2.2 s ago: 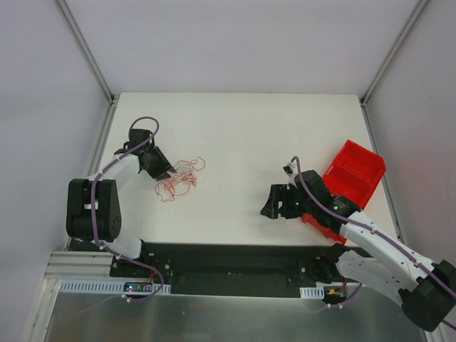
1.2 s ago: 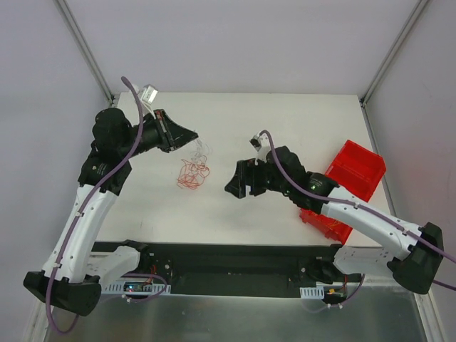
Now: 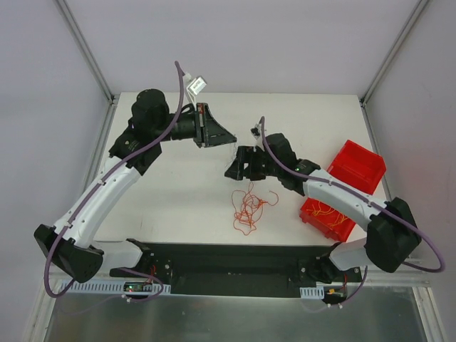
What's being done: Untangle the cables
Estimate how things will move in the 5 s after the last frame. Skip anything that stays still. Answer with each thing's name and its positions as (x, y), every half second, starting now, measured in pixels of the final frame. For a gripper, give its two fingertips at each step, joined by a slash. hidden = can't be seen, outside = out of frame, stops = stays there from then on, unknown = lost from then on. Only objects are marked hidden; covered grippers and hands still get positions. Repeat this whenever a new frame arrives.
white cable: (234, 158) (243, 142) (245, 143) (246, 154) (248, 161) (255, 144) (255, 139) (251, 155) (249, 163) (271, 160) (340, 144)
white cable: (232, 168) (224, 178) (219, 183) stops
robot's left gripper: (237, 137)/(237, 137) (235, 88)/(235, 89) (246, 110)/(247, 110) (247, 135)/(247, 135) (251, 134)/(251, 134) (251, 114)/(251, 114) (250, 107)/(250, 107) (252, 125)/(252, 125) (252, 134)/(252, 134) (240, 135)/(243, 134) (209, 138)/(219, 138)
robot's right gripper: (226, 173)/(241, 173) (249, 187)/(268, 187) (262, 164)/(279, 156) (254, 154)/(268, 147) (246, 147)/(260, 142) (244, 165)/(256, 163) (265, 178)/(281, 176) (267, 163)/(285, 149) (245, 160)/(259, 147) (273, 159)/(273, 159) (349, 140)/(349, 140)

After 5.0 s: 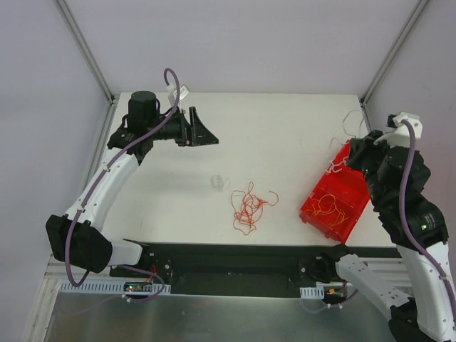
white cable: (345, 143) (351, 168) (345, 177) (339, 178) (335, 181) stops
robot's left gripper: (209, 139)/(218, 139) (207, 147)/(217, 146) (213, 151)/(223, 152) (214, 152)/(225, 153) (213, 152)/(224, 154) (213, 153)/(224, 154) (213, 153)/(224, 154) (213, 153)/(224, 154) (213, 153)/(224, 154) (210, 152)/(223, 153) (213, 173)/(223, 171)
robot's right gripper: (353, 139)/(353, 139) (371, 165)/(371, 165) (363, 166)/(363, 166) (346, 184)/(346, 184) (342, 189)/(342, 189) (343, 180)/(354, 184) (328, 181)/(335, 186) (331, 182)/(337, 187) (332, 190)/(333, 191) (333, 174)/(347, 183) (286, 177)/(304, 180)

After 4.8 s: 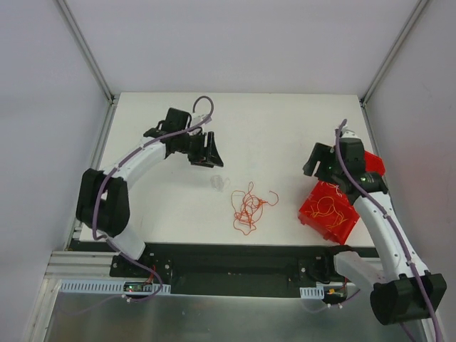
white cable: (219, 183) (220, 183) (221, 184) (223, 178) (222, 175) (217, 171) (218, 169) (217, 178) (196, 193) (196, 186) (235, 140)
robot's left gripper: (215, 165)/(224, 163) (214, 172)/(225, 171) (221, 179)/(223, 179) (223, 162)/(223, 162) (223, 158)/(224, 158) (224, 158)/(224, 159) (224, 158)/(224, 158) (222, 156)/(223, 157) (174, 131)/(175, 133) (198, 119)/(199, 119) (208, 141)/(209, 142)
robot's right gripper: (306, 167)/(325, 173) (266, 187)/(283, 187) (264, 193)/(281, 194) (244, 199)/(261, 197) (233, 171)/(250, 170) (219, 173)/(229, 173) (205, 172)/(214, 174) (222, 181)/(223, 181) (265, 162)/(271, 163) (267, 164)/(284, 165) (244, 168)/(260, 163)

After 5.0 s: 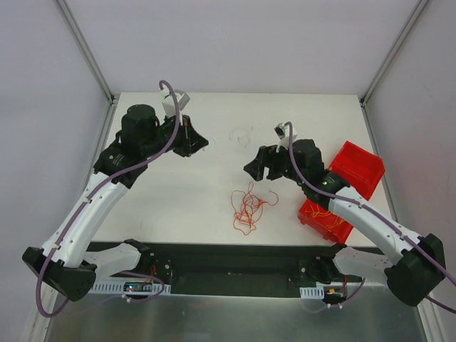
white cable: (237, 138) (217, 171) (209, 185) (209, 185) (209, 185) (211, 186) (273, 151) (319, 145) (340, 163) (342, 175) (337, 182)
robot's left gripper: (208, 141)/(208, 141) (210, 156)/(210, 156) (206, 167)/(210, 163) (184, 151)/(195, 143) (185, 151)/(196, 143) (185, 154)/(196, 146) (186, 152)/(196, 144) (189, 152)/(198, 143) (192, 151)/(200, 143) (194, 152)/(201, 143) (197, 155)/(203, 145)
robot's right gripper: (245, 168)/(261, 163) (236, 169)/(254, 165) (217, 181)/(234, 173) (210, 177)/(225, 165) (205, 185)/(220, 173) (212, 185)/(214, 183) (249, 157)/(249, 157) (341, 159)/(341, 159) (342, 170)/(342, 170) (342, 186)/(342, 186) (333, 189)/(333, 189)

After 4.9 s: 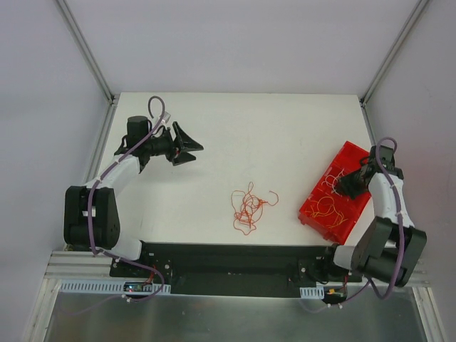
orange cable: (249, 208) (249, 208) (249, 208) (249, 208) (249, 208) (248, 205) (244, 198) (238, 176) (175, 139) (175, 145) (202, 153)
orange cable: (251, 209) (251, 209) (251, 209) (251, 209) (251, 209) (250, 208) (250, 208) (246, 205) (204, 177) (186, 182) (209, 187)
robot's left gripper: (197, 156)/(203, 146) (212, 166)/(218, 156) (224, 171)/(228, 166) (234, 195)/(242, 190) (228, 199)/(237, 196) (233, 197)/(238, 196) (233, 188)/(234, 188) (234, 165)/(235, 165) (127, 72)/(128, 73) (180, 109)/(181, 109) (195, 119)/(196, 119)
robot's right gripper: (335, 190)/(335, 190) (333, 183)/(338, 191) (310, 167)/(328, 177) (256, 206)/(272, 206) (263, 205)/(280, 204) (264, 206)/(281, 205) (254, 208)/(270, 209) (232, 193)/(249, 195) (245, 180)/(262, 182) (236, 177)/(255, 174) (219, 187)/(235, 183)

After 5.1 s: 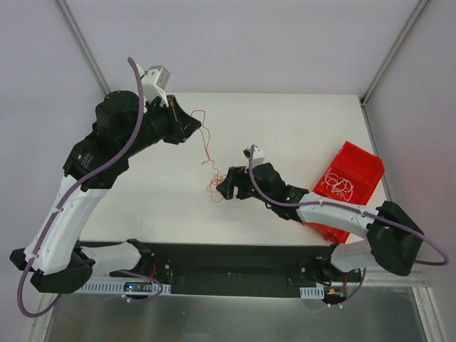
orange cable: (209, 153) (210, 155) (212, 151) (214, 149) (219, 151) (217, 139) (221, 140) (216, 125) (88, 121) (191, 150) (209, 179)
orange cable: (218, 187) (205, 190) (203, 183) (205, 200) (213, 239) (212, 186) (220, 187) (224, 182) (255, 176) (250, 174) (253, 171)
robot's left gripper: (200, 122)/(201, 122) (210, 124)/(210, 124) (211, 126)/(212, 126) (193, 91)/(193, 92) (211, 91)/(212, 91) (217, 105)/(218, 105) (217, 103)/(218, 103) (204, 88)/(205, 89) (10, 69)/(11, 68) (191, 129)/(192, 129) (194, 177)/(195, 176)
robot's right gripper: (218, 187)/(234, 183) (211, 187)/(228, 184) (209, 184)/(226, 181) (222, 179)/(239, 179) (230, 177)/(249, 174) (225, 197)/(241, 189) (216, 189)/(233, 183) (226, 175)/(226, 175) (262, 172)/(262, 172) (254, 174)/(270, 174) (254, 188)/(273, 186)

